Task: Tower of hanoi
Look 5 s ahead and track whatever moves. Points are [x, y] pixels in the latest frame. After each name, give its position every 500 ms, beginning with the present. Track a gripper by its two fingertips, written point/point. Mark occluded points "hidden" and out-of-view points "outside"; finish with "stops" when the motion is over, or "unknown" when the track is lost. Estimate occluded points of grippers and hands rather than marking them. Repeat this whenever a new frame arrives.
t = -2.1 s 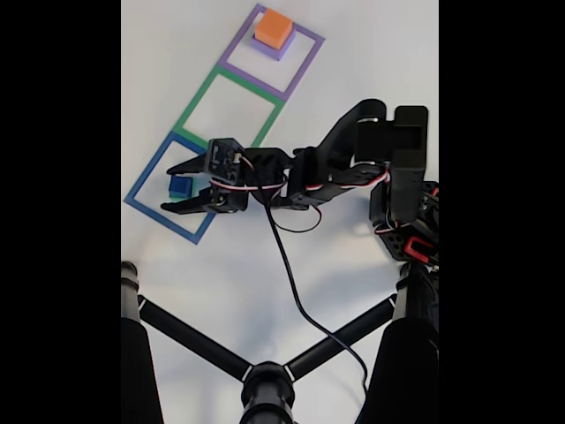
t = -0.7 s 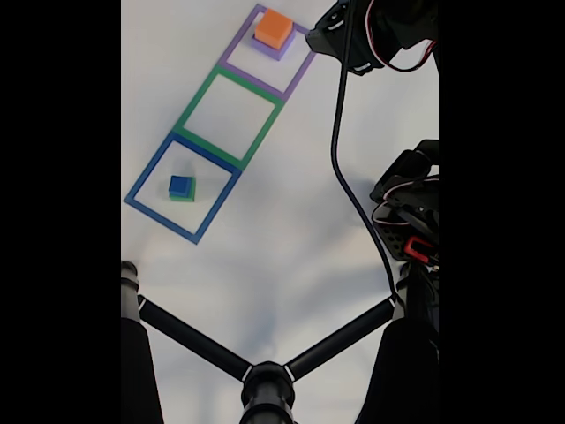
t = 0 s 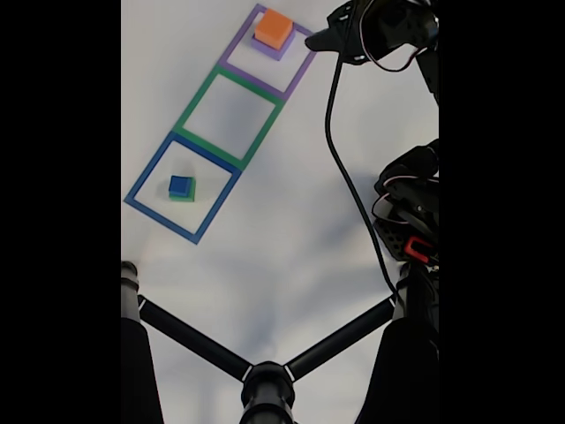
black robot gripper: [322, 31]/[305, 42] [324, 26]/[276, 56] [319, 19]/[265, 53] [312, 18]/[259, 52] [305, 18]/[253, 53] [297, 18]/[247, 55] [292, 16]/[244, 51] [288, 14]/[241, 47] [283, 11]/[238, 42] [279, 13]/[239, 39] [278, 15]/[246, 35]

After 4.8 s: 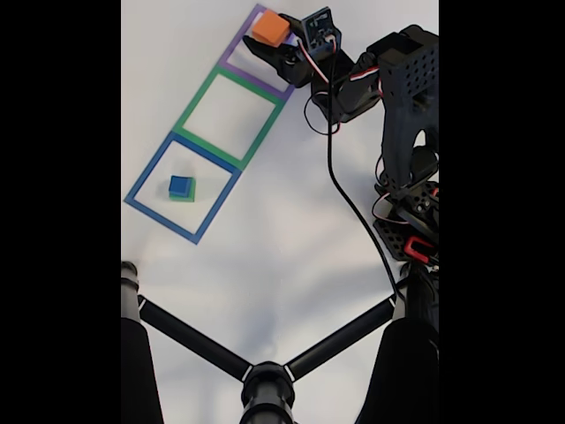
orange cube: [271, 29] [271, 28] [268, 28] [255, 0] [254, 0] [272, 43] [271, 82] [249, 106] [246, 116] [236, 114] [233, 113]
black robot gripper: [278, 15]/[244, 38] [278, 15]/[249, 33] [275, 17]/[249, 34] [258, 0]/[235, 14] [257, 0]/[239, 15] [272, 40]/[257, 61] [272, 75]/[256, 101] [255, 91]/[234, 121] [248, 100]/[228, 128] [239, 98]/[220, 127] [235, 96]/[215, 128]

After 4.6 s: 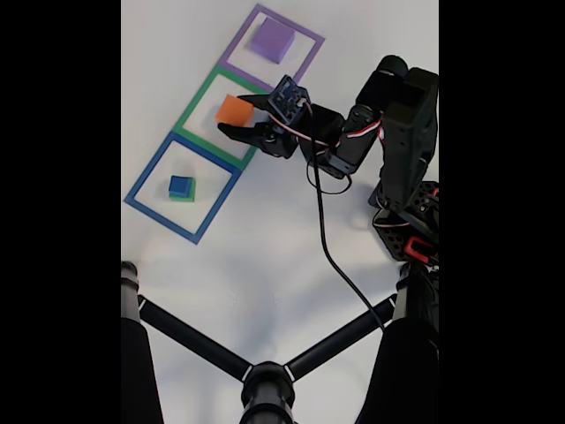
black robot gripper: [237, 97]/[218, 126] [235, 96]/[214, 128] [233, 94]/[210, 129] [237, 89]/[215, 125] [267, 71]/[251, 96] [297, 52]/[288, 66] [307, 49]/[301, 61] [290, 68]/[279, 92] [273, 87]/[258, 123] [248, 109]/[232, 156] [214, 137]/[202, 190]

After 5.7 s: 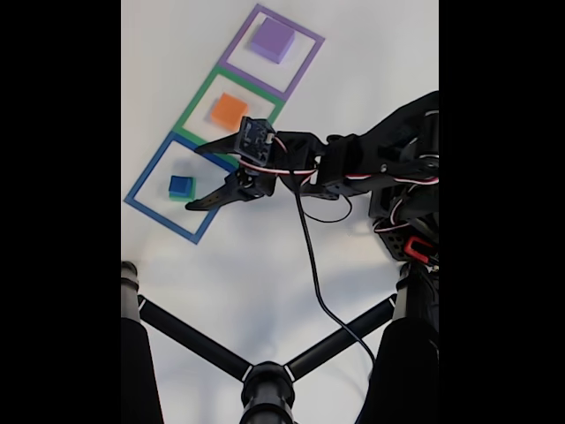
small blue cube: [180, 186] [180, 186] [180, 186] [180, 186] [180, 186] [180, 186] [180, 185] [202, 149] [236, 95] [269, 42] hidden
black robot gripper: [194, 150]/[185, 207] [182, 156]/[174, 211] [178, 165]/[171, 220] [177, 168]/[171, 215] [176, 170]/[170, 208] [175, 173]/[170, 201] [170, 173]/[166, 196] [192, 140]/[187, 160] [228, 91]/[221, 109] [264, 41]/[254, 57] [300, 21]/[289, 35]

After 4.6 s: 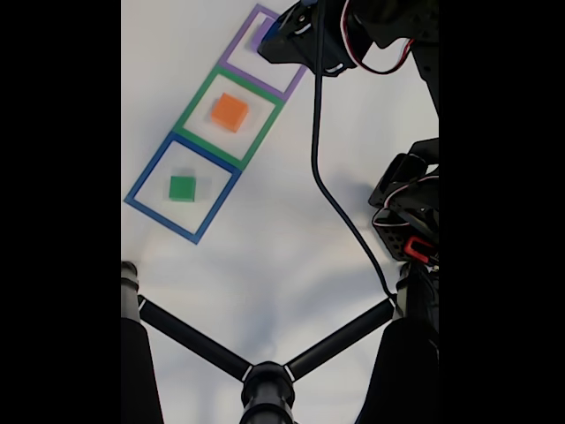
small blue cube: [274, 34] hidden [286, 25] [284, 22] [281, 24] [276, 25] stops
black robot gripper: [268, 34]/[259, 50] [305, 19]/[293, 33] [290, 14]/[271, 27] [289, 10]/[269, 21] [284, 12]/[265, 23] [279, 13]/[258, 25] [274, 8]/[249, 21] [275, 7]/[252, 18] [281, 24]/[269, 34] [287, 50]/[282, 60] [283, 87]/[276, 107]

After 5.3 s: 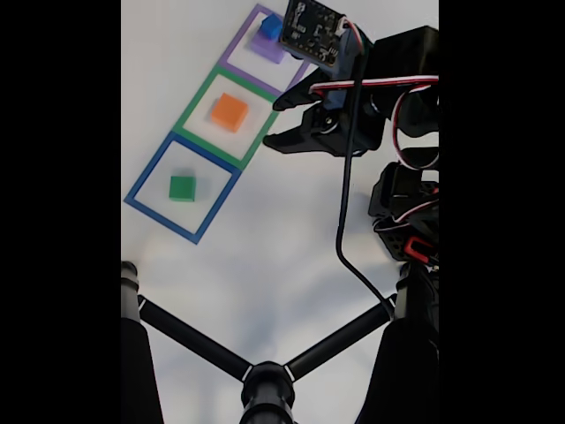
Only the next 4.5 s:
green cube: [183, 189] [183, 189] [183, 189] [183, 189] [183, 189] [183, 189] [183, 189] [183, 186] [176, 176] [207, 131]
black robot gripper: [274, 108]/[263, 141] [241, 129]/[232, 175] [209, 151]/[201, 209] [193, 155]/[186, 213] [183, 160]/[177, 215] [181, 166]/[175, 214] [179, 173]/[173, 212] [178, 173]/[173, 203] [173, 164]/[167, 192] [207, 123]/[201, 150]

